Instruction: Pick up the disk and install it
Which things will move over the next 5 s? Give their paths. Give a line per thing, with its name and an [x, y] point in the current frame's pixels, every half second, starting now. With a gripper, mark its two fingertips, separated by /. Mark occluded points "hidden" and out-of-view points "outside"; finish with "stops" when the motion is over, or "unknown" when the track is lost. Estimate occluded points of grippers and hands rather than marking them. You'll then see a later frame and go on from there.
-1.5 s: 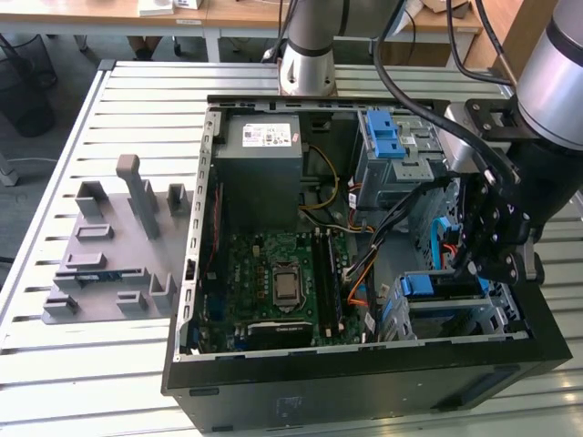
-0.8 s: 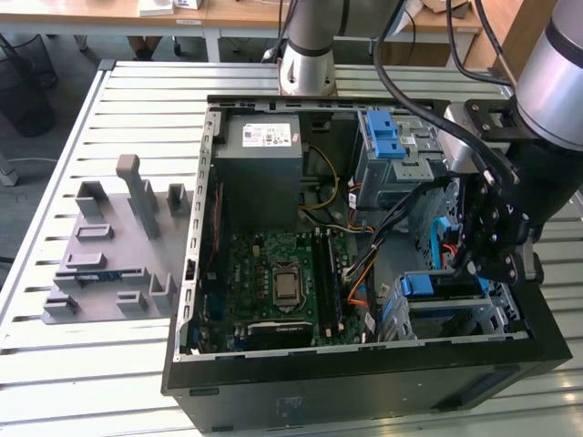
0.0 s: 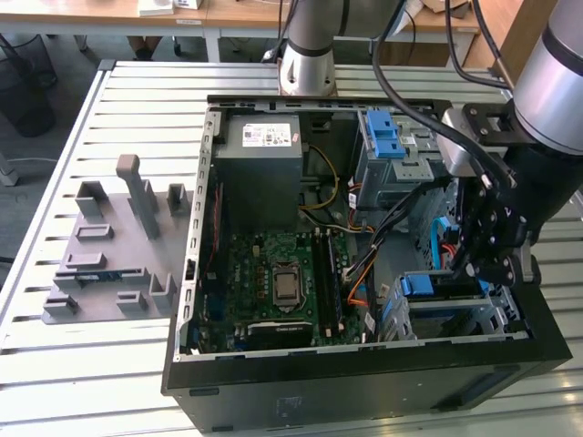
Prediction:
robot gripper: [450, 270]/[453, 279] [451, 270]/[453, 278] [451, 269]/[454, 278] [452, 269]/[455, 277] [453, 268]/[456, 276] [453, 266]/[456, 274] [454, 264]/[456, 272] [454, 264]/[456, 272] [453, 264]/[456, 272] [453, 262]/[456, 270] [457, 257]/[460, 265]

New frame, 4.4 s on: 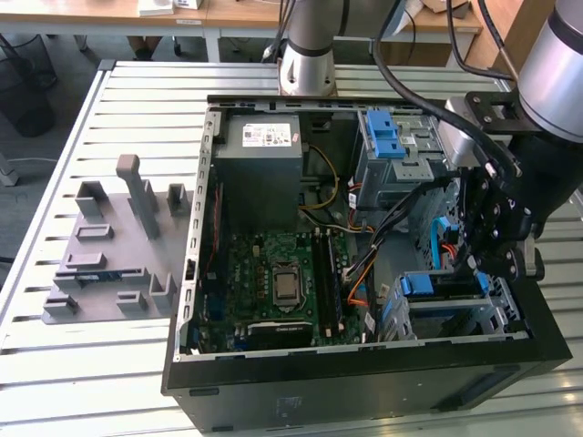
robot gripper: [453, 263]/[455, 271] [456, 258]/[460, 266] [460, 253]/[464, 261] [463, 248]/[466, 256] [461, 246]/[464, 255] [456, 246]/[459, 254] [453, 242]/[457, 250] [450, 238]/[454, 245] [448, 235]/[452, 241] stops

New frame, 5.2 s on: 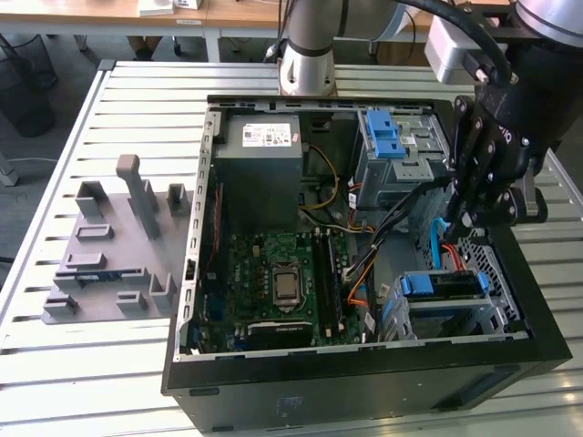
robot gripper: [445, 231]/[448, 238] [443, 233]/[447, 239] [441, 234]/[445, 240] [440, 235]/[443, 242] [439, 237]/[442, 244] [438, 239]/[442, 246] [437, 242]/[441, 249] [437, 244]/[440, 251] [436, 246]/[440, 254] [436, 249]/[440, 256] [436, 252]/[440, 259]

